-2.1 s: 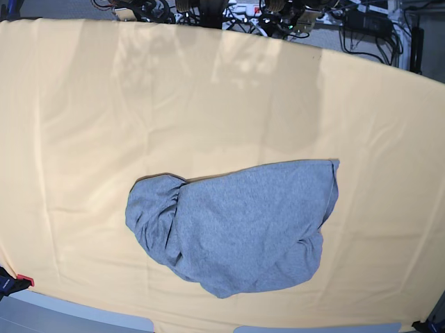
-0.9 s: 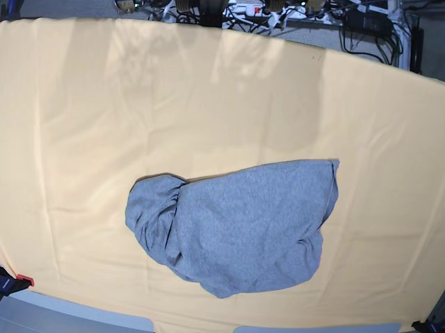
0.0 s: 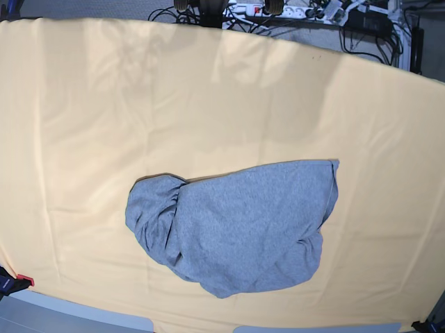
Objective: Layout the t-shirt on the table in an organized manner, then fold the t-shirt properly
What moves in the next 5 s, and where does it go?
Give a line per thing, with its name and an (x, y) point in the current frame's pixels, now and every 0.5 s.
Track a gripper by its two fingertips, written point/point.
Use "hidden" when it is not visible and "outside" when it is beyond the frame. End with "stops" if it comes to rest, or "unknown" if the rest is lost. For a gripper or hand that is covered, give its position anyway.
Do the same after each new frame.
grey t-shirt: (238, 225) (238, 225) (238, 225) (238, 225) (236, 226) (233, 227) (233, 229) (241, 230) (252, 229) stops
robot's left gripper: outside (325, 7)/(325, 7) (324, 58)/(324, 58) (344, 142)/(344, 141) (351, 182)/(350, 182) (330, 182)/(312, 180) (306, 170)/(305, 170) (358, 193)/(357, 193) (402, 199)/(401, 199) stops
robot's right gripper: outside outside (100, 29)/(99, 29) (93, 93)/(92, 94) (94, 89)/(92, 89) (94, 88)/(93, 89) (98, 94)/(96, 95) (134, 121)/(113, 135) (168, 145)/(150, 159) (185, 166)/(171, 180) (175, 183)/(174, 184)

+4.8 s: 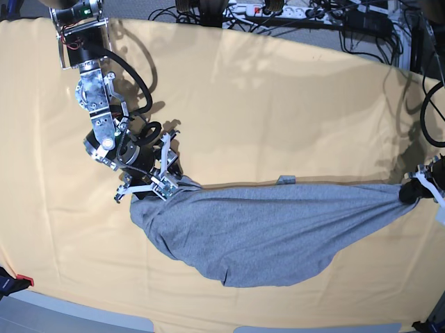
grey t-shirt: (254, 230) (253, 226) (248, 215) (239, 195) (233, 160) (229, 136) (229, 132) (229, 132) (229, 132) (233, 137) (244, 154)
robot's left gripper: (405, 198)/(404, 198) (397, 199)/(396, 198) (380, 194)/(379, 193) (389, 193)/(389, 192) (371, 122)/(370, 120) (361, 75)/(361, 74) (371, 120)/(360, 91) (390, 198)/(373, 193) (328, 206)/(312, 205) (314, 223)/(313, 223) (334, 231)/(333, 231)
robot's right gripper: (181, 179)/(168, 193) (147, 199)/(146, 200) (121, 164)/(119, 166) (92, 126)/(91, 128) (83, 75)/(82, 77) (76, 37)/(75, 39) (80, 35)/(61, 58) (84, 49)/(63, 70) (86, 55)/(64, 76) (86, 63)/(64, 83) (98, 73)/(75, 93)

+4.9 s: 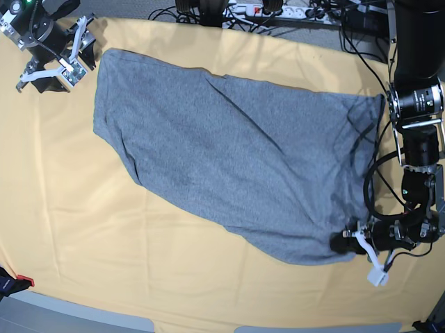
grey t-shirt: (243, 155) (245, 150) (263, 148) (278, 147) (278, 147) (278, 147) (264, 167) (246, 191) (228, 224) (216, 233) (216, 224)
robot's left gripper: (338, 248)/(336, 248) (361, 186)/(360, 186) (418, 172)/(417, 172) (395, 182)/(394, 182) (393, 183)/(392, 183) (391, 187)/(389, 187) (386, 206)/(386, 206) (352, 270)/(351, 269) (349, 316)/(347, 316) (345, 313)/(344, 313) (346, 309)/(346, 308)
robot's right gripper: (93, 69)/(71, 89) (109, 123)/(83, 142) (141, 142)/(116, 161) (168, 168)/(147, 176) (195, 175)/(181, 181) (215, 185)/(202, 192) (161, 228)/(159, 229) (85, 236)/(83, 237) (61, 259)/(59, 260) (53, 269)/(51, 270) (60, 253)/(58, 255)

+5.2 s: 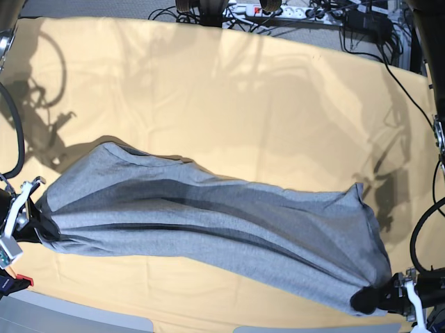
grey t-shirt: (217, 221) (203, 207) (189, 190) (192, 158) (191, 126) (189, 99) (189, 80) (189, 95) (212, 105) (221, 126) (212, 205)
robot's left gripper: (356, 306)/(356, 305) (351, 272)/(350, 271) (344, 236)/(343, 234) (356, 181)/(355, 179) (366, 139)/(365, 136) (374, 109)/(373, 106) (366, 76)/(365, 73) (365, 111)/(364, 108) (360, 159)/(359, 157) (333, 214)/(332, 213) (329, 305)/(328, 304)
robot's right gripper: (60, 239)/(58, 241) (69, 210)/(67, 212) (67, 196)/(65, 198) (53, 143)/(51, 145) (34, 106)/(32, 108) (14, 90)/(11, 92) (25, 56)/(23, 58) (19, 88)/(17, 90) (60, 131)/(57, 133) (65, 177)/(63, 179) (51, 232)/(49, 233)

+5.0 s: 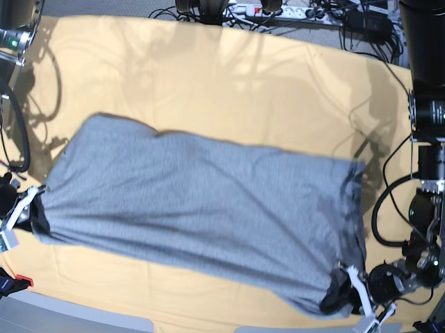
grey t-shirt: (212, 205) (207, 215) (204, 210) (204, 211) (203, 212) (202, 212) (205, 216) (211, 221) stops
robot's left gripper: (329, 305)/(328, 304) (330, 317)/(328, 316) (357, 332)/(332, 320) (316, 253)/(305, 239) (325, 215)/(314, 199) (337, 214)/(326, 199) (336, 214)/(325, 199) (335, 214)/(324, 199) stops
robot's right gripper: (51, 232)/(49, 233) (44, 247)/(42, 248) (41, 257)/(17, 267) (87, 166)/(71, 184) (125, 123)/(109, 141) (115, 138)/(114, 139) (107, 167)/(106, 169) (120, 215)/(119, 216) (118, 241)/(98, 253) (164, 195)/(151, 210) (163, 200)/(151, 212)

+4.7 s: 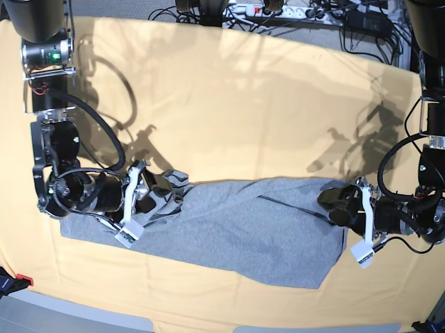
grey t-shirt: (212, 225) (208, 222) (204, 219) (199, 215) (192, 203) (189, 198) (189, 198) (189, 199) (189, 199) (191, 197) (196, 174)
robot's left gripper: (332, 215)/(322, 200) (332, 215)/(322, 200) (333, 215)/(322, 200) (334, 215)/(323, 199) (336, 213)/(325, 198) (356, 159)/(346, 145) (362, 184)/(355, 162) (335, 186)/(333, 163) (329, 191)/(328, 187) (339, 191)/(339, 189) (356, 171)/(356, 168)
robot's right gripper: (172, 191)/(158, 206) (156, 199)/(154, 202) (133, 206)/(131, 208) (84, 152)/(83, 155) (81, 99)/(80, 101) (88, 86)/(87, 88) (89, 88)/(88, 90) (89, 88)/(88, 90) (89, 88)/(88, 90) (88, 99)/(86, 102) (82, 84)/(81, 87)

